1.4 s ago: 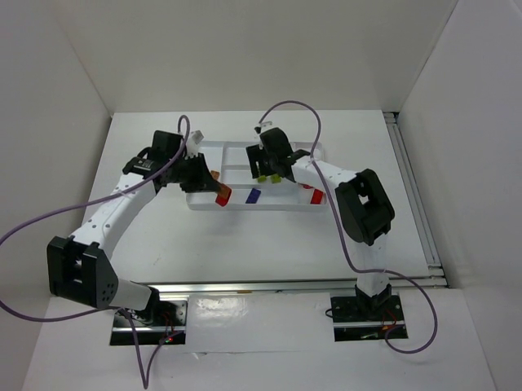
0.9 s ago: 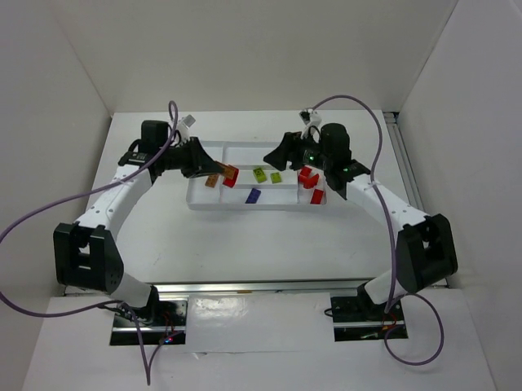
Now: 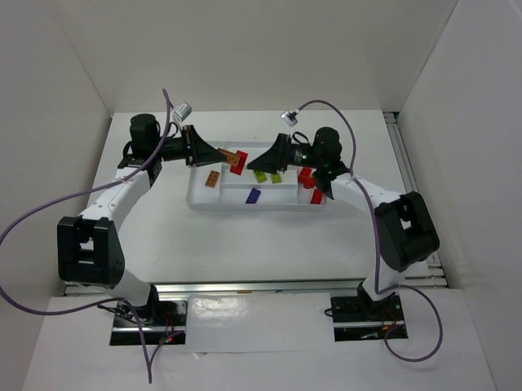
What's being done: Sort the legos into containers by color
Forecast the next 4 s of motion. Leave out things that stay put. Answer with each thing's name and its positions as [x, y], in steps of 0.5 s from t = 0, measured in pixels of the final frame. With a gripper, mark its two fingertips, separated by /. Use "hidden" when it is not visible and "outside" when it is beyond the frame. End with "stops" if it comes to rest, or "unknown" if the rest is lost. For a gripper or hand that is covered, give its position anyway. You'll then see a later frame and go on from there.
brown lego brick: [229, 157] [229, 157] [229, 157] [220, 155] [215, 161] [209, 163] [202, 164] [203, 168] [204, 170]
red lego brick: [238, 163] [238, 163] [239, 160] [288, 155] [313, 157] [309, 156] stops
robot's left gripper: [225, 158]/[225, 157] [225, 159]/[225, 158] [225, 159]/[225, 158] [217, 157]/[217, 156] [210, 163]/[211, 162] [204, 165]/[206, 164] [197, 165]/[199, 164] [191, 156]/[209, 146] [197, 143]/[217, 137]
robot's right gripper: [247, 165]/[250, 163] [241, 165]/[242, 164] [240, 164]/[241, 164] [286, 158]/[289, 158] [317, 155]/[322, 157] [316, 144]/[331, 150] [326, 152]/[342, 157] [328, 162]/[344, 167] [338, 163]/[362, 174]

